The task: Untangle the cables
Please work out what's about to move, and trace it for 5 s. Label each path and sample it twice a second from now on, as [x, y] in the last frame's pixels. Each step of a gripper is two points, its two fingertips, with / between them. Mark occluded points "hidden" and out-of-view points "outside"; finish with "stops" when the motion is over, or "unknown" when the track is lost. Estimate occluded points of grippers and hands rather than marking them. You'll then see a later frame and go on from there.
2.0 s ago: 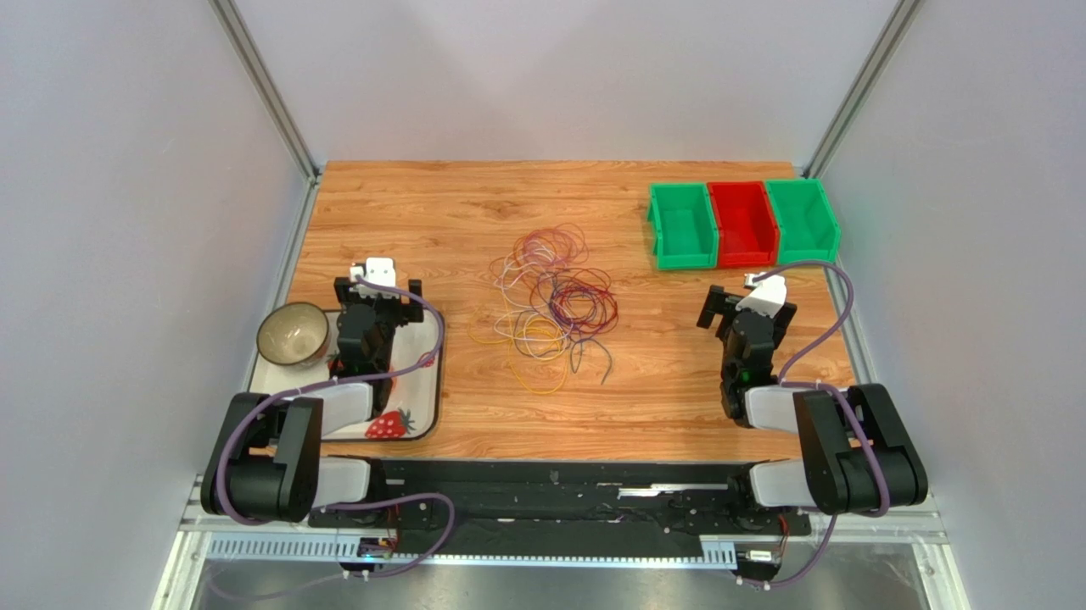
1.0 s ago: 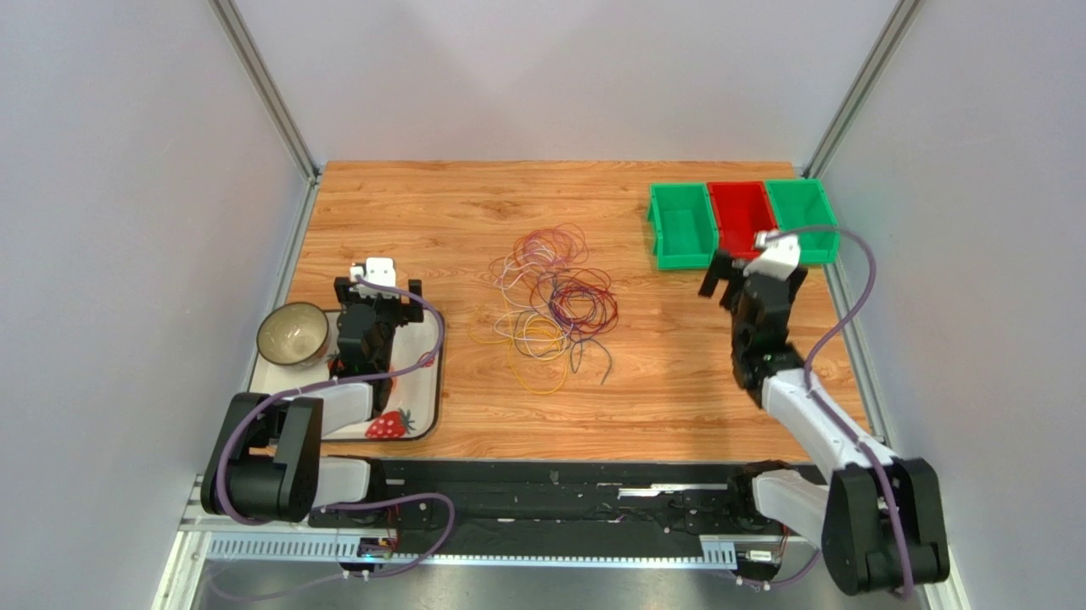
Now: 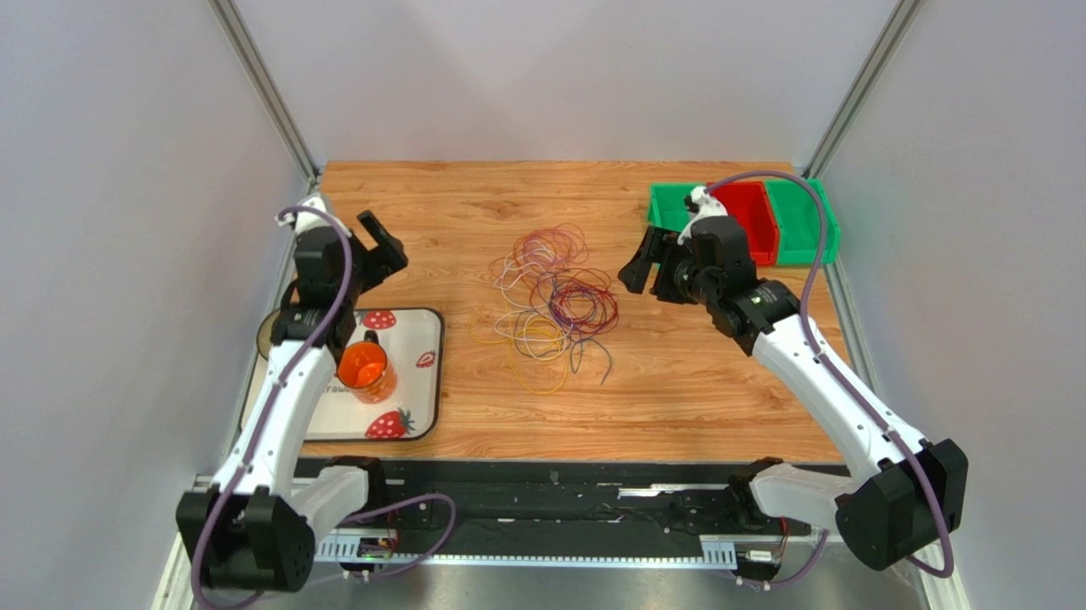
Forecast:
white cable: [531, 283] [531, 283] [531, 283] [532, 279] [535, 237] [543, 278] [543, 297] [539, 296] [532, 293] stops
pink cable: [545, 259] [545, 259] [545, 259] [545, 259] [547, 253] [549, 278] stops
robot's left gripper: [357, 266]/[397, 243] [459, 258]/[497, 259] [489, 270]/[522, 279] [519, 265]/[519, 265] [523, 144]/[523, 144] [527, 216]/[527, 216] [546, 247]/[546, 247] [534, 249]/[534, 249] [522, 232]/[522, 232] stops
robot's right gripper: [620, 275]/[654, 281] [604, 293]/[638, 298] [608, 304]/[642, 309] [612, 311]/[647, 314] [613, 310]/[648, 312] [617, 310]/[651, 310] [599, 316]/[630, 314] [560, 325]/[591, 321] [547, 304]/[577, 302] [540, 300]/[568, 301] [537, 303]/[562, 306]

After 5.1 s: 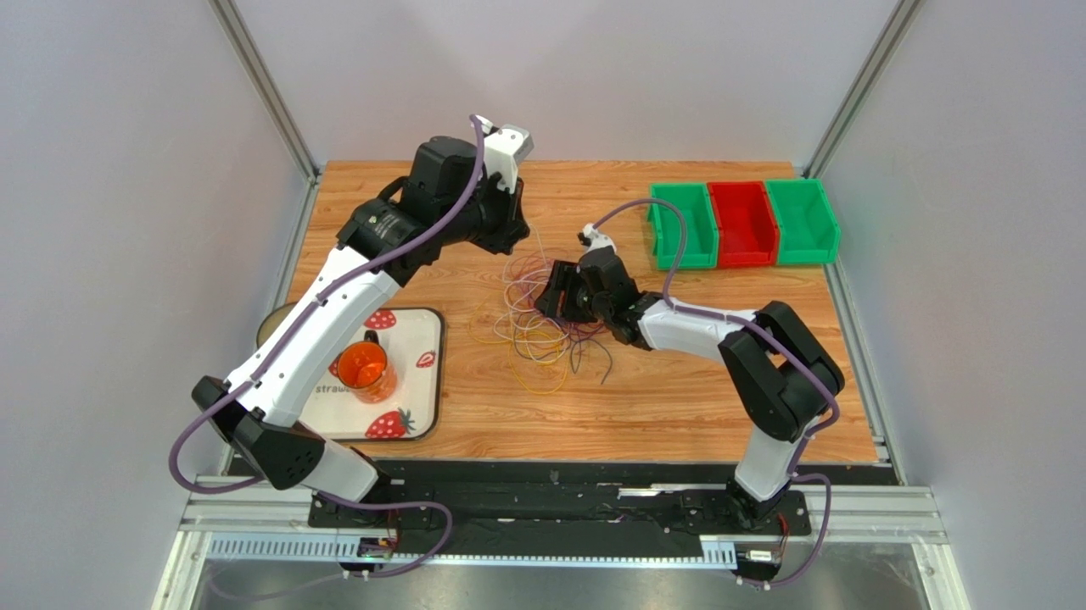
white cable: [529, 291] [518, 295] [518, 295] [513, 294] [507, 295] [503, 295] [501, 297] [501, 297] [501, 297] [499, 298] [503, 286]
robot's left gripper: [526, 230]/[526, 230] [533, 241]/[533, 241] [529, 244]/[529, 244] [499, 241]/[499, 241] [478, 249]/[478, 249] [473, 254]/[473, 254] [468, 259]/[468, 259] [466, 258]/[466, 258] [466, 258]/[466, 258] [467, 261]/[467, 261] [476, 259]/[476, 259]
robot's right gripper: [536, 304]/[560, 307] [531, 298]/[550, 300] [525, 313]/[547, 314] [515, 294]/[540, 295] [505, 290]/[529, 290] [514, 292]/[539, 292] [516, 285]/[541, 285] [518, 291]/[542, 291] [521, 299]/[535, 300] [524, 297]/[524, 297] [525, 269]/[525, 269]

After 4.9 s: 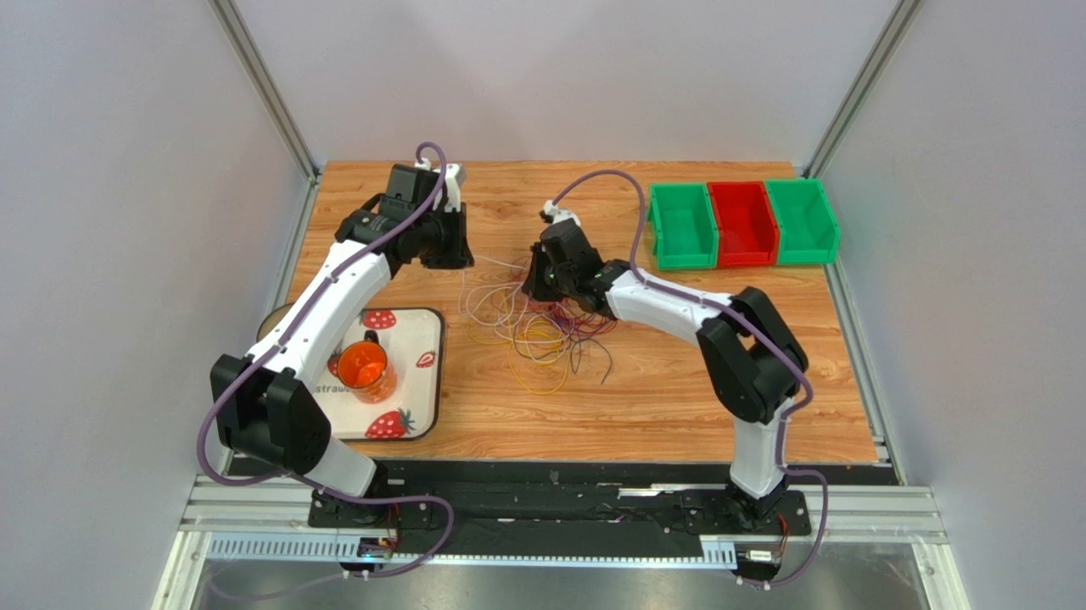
white cable: [499, 297] [517, 255] [571, 257] [618, 231] [661, 168] [682, 126] [684, 135] [725, 105] [775, 119] [763, 139] [781, 103]
robot's left gripper: [471, 262]/[471, 262] [491, 239]/[491, 239] [512, 247]/[535, 249] [480, 294]/[506, 295] [448, 342]/[476, 346] [440, 352]/[467, 357] stops
robot's right gripper: [525, 288]/[525, 288] [545, 228]/[545, 228] [597, 204]/[597, 204] [651, 160]/[651, 160] [716, 51]/[716, 51] outside outside outside outside outside outside

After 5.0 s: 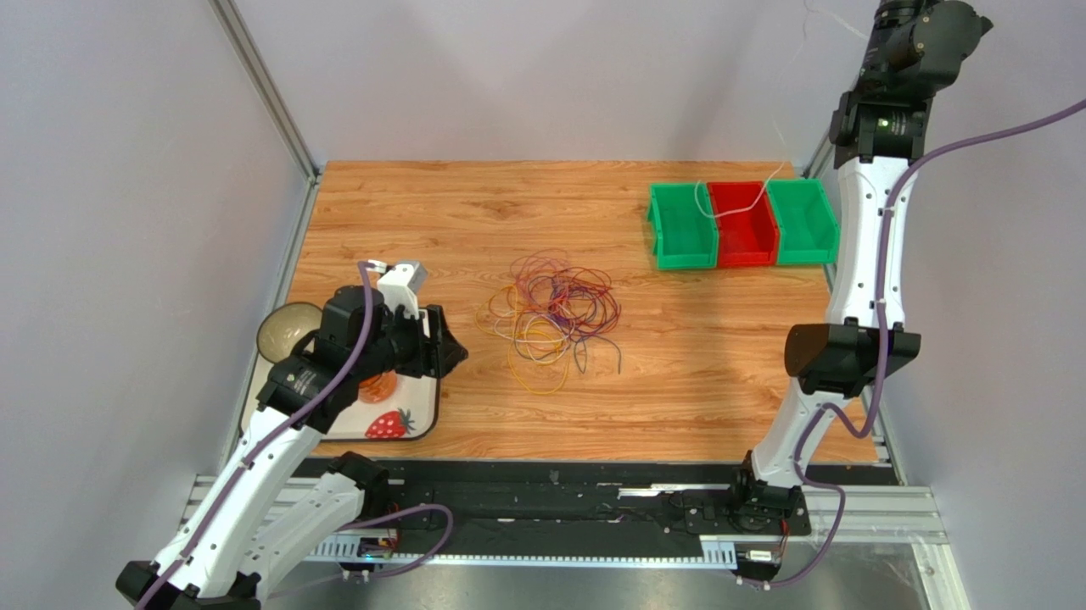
white cable: [781, 102] [790, 130] [767, 125] [735, 139] [755, 156] [747, 176] [740, 188] [733, 201] [741, 214] stops
robot's right gripper: outside outside outside [795, 25]/[795, 25] [812, 86]/[812, 86] [819, 121]/[819, 121] [804, 145]/[804, 145] [791, 179]/[791, 179] [800, 215]/[800, 215] [833, 229]/[833, 229] [808, 200]/[808, 200]

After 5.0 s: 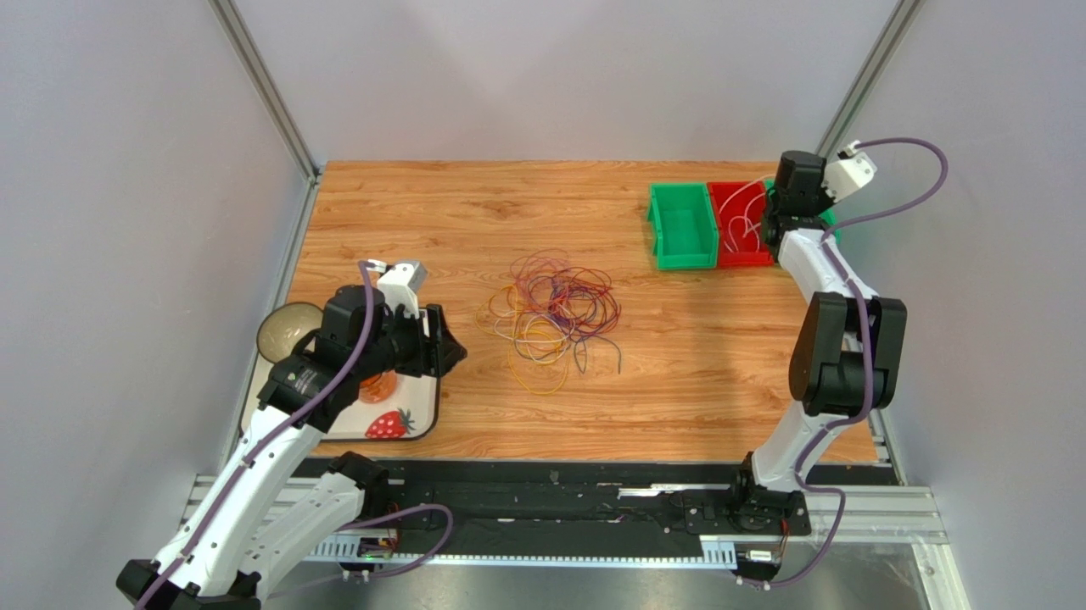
yellow cable: [528, 330] [528, 330] [528, 330] [528, 330] [528, 330] [528, 330] [528, 330] [528, 330] [528, 327] [533, 312] [527, 283]
robot's left gripper: [438, 347]/[464, 351] [438, 347]/[464, 351] [438, 347]/[464, 351] [438, 347]/[464, 351] [438, 347]/[464, 351] [463, 345]/[485, 345] [492, 314]/[514, 312] [504, 310]/[525, 308] [514, 314]/[518, 314] [519, 270]/[519, 270] [522, 145]/[522, 145]
robot's right gripper: [803, 198]/[803, 198] [762, 199]/[762, 199] [765, 216]/[765, 216] [766, 214]/[778, 224] [783, 173]/[803, 190] [698, 249]/[718, 264] [649, 322]/[669, 333] stops

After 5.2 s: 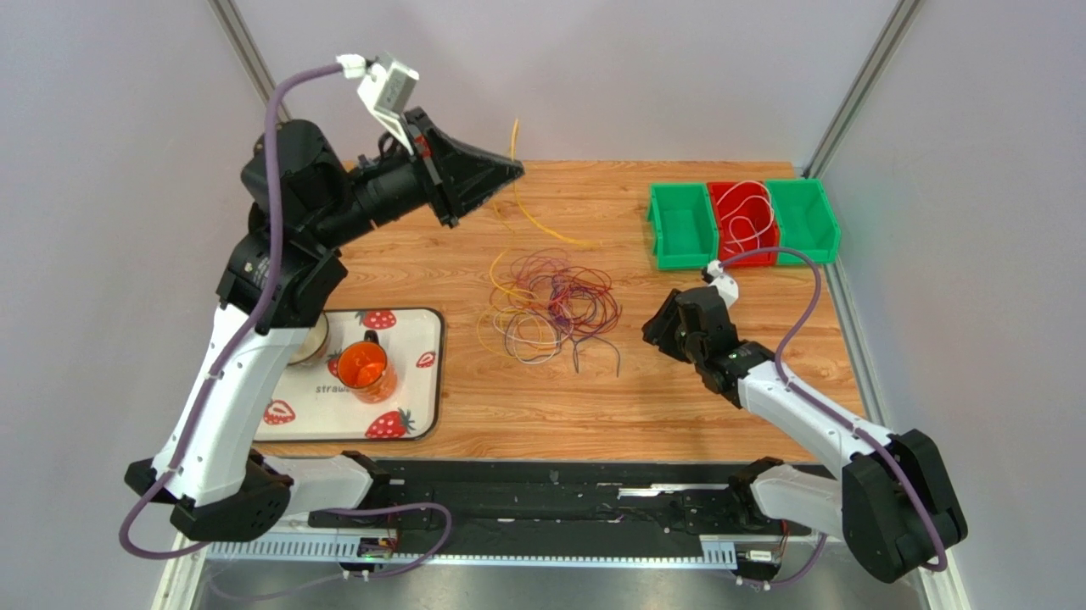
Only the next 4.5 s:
yellow cable: [519, 263] [533, 340] [527, 343] [525, 346] [525, 348] [527, 350] [527, 352] [524, 352] [513, 345] [513, 318]
robot's left gripper: [524, 166]/[524, 166] [527, 313]/[527, 313] [508, 322]/[508, 322] [507, 339]/[507, 339] [505, 341]/[505, 341] [508, 340]/[508, 340] [507, 341]/[507, 341] [507, 341]/[507, 341] [499, 330]/[506, 329] [457, 313]/[484, 312]
robot's right gripper: [645, 328]/[662, 337] [651, 332]/[669, 340] [642, 340]/[660, 348] [583, 318]/[602, 319] [534, 328]/[554, 326] [527, 335]/[547, 334] [526, 344]/[539, 343] [532, 346]/[532, 346] [531, 339]/[531, 339] [537, 307]/[537, 307]

